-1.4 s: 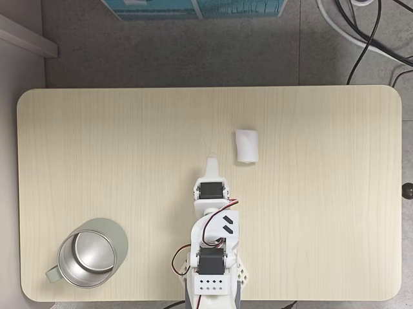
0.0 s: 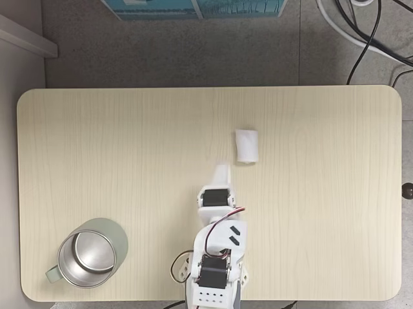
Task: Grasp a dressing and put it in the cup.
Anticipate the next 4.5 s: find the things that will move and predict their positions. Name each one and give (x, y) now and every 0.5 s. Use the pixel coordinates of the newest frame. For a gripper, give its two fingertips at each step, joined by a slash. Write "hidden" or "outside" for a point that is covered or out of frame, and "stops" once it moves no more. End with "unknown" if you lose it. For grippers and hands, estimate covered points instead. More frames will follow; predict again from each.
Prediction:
white rolled gauze dressing: (247, 146) (247, 146) (247, 146) (247, 146) hidden hidden (197, 148) (168, 176) (120, 223) (92, 252)
white robot gripper: (223, 160)/(223, 165) (252, 155)/(244, 156) (261, 153)/(238, 149) (261, 153)/(241, 148) (252, 149)/(239, 146) (246, 144)/(235, 141) (218, 143)/(208, 144) (171, 173)/(164, 178) (121, 220)/(117, 228) (90, 248)/(89, 258)

